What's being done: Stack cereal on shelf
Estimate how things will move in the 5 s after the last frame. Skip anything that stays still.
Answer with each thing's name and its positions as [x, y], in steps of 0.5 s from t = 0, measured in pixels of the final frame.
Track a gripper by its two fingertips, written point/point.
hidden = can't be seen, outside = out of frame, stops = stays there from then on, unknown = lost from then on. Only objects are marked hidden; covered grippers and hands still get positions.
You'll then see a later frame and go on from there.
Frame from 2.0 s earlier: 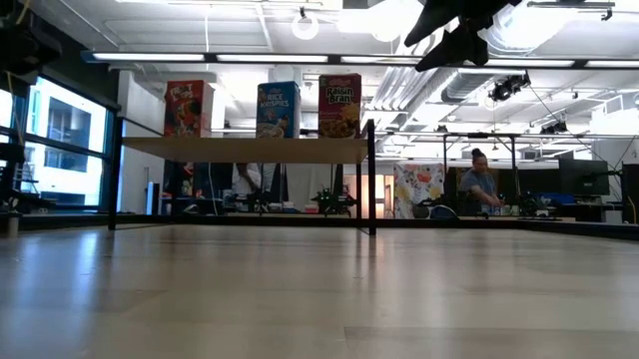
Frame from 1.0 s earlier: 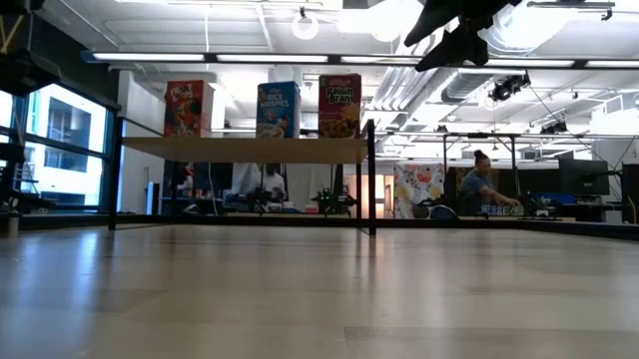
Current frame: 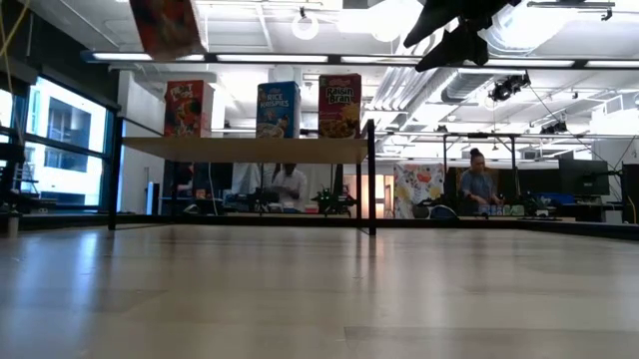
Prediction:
red Froot Loops cereal box: [165, 12] [178, 69] [177, 96] [182, 99] stops
robot's left gripper: outside [184, 58]/[178, 53] [183, 83]/[177, 78] [192, 91]/[187, 86] [191, 92]/[185, 86] [191, 76]/[186, 70] [208, 15]/outside outside outside outside outside
robot's right gripper: [405, 46]/[416, 69] [405, 46]/[416, 69] [405, 46]/[416, 69] [405, 46]/[416, 69] [405, 46]/[416, 69] [405, 46]/[416, 69] [403, 44]/[415, 68] [404, 45]/[415, 68] [405, 59]/[416, 80] [400, 75]/[412, 95] [400, 75]/[413, 95]

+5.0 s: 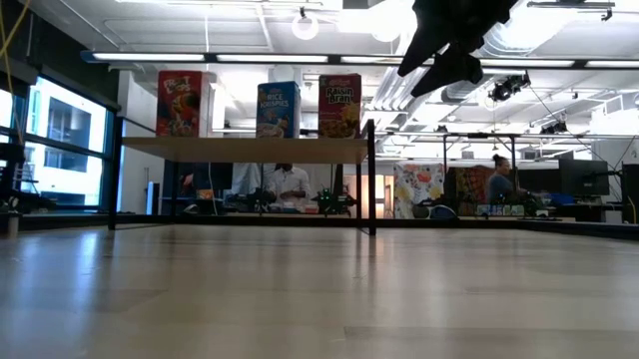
blue Rice Krispies cereal box: hidden hidden hidden hidden hidden hidden [124, 16] [245, 51] [247, 88] [251, 95] [253, 98]
robot's left gripper: outside outside outside outside outside outside outside [249, 71]/[248, 67] [254, 94]/[250, 91] [257, 95]/[254, 92] [260, 101]/[257, 98]

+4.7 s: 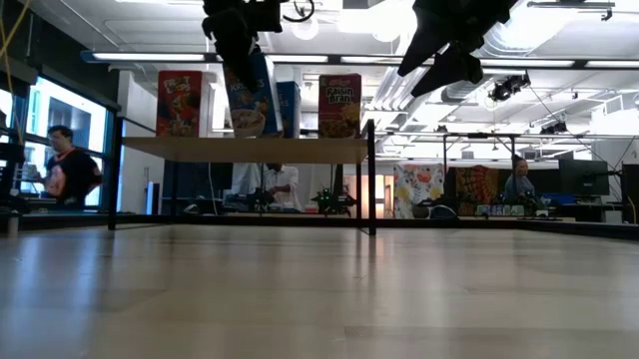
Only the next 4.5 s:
robot's left gripper: [257, 95]/[254, 92] [261, 101]/[258, 98] [268, 92]/[263, 89] [274, 65]/[271, 61] [265, 4]/outside outside [200, 6]/[200, 5] [169, 36]/[169, 35] [167, 58]/[167, 58] [167, 61]/[167, 61]
robot's right gripper: [400, 74]/[413, 95] [400, 74]/[413, 95] [400, 74]/[413, 95] [399, 74]/[412, 94] [401, 74]/[411, 93] [408, 65]/[412, 87] [402, 47]/[407, 76] [411, 38]/[411, 40] [460, 20]/[460, 20] [504, 61]/[504, 61]

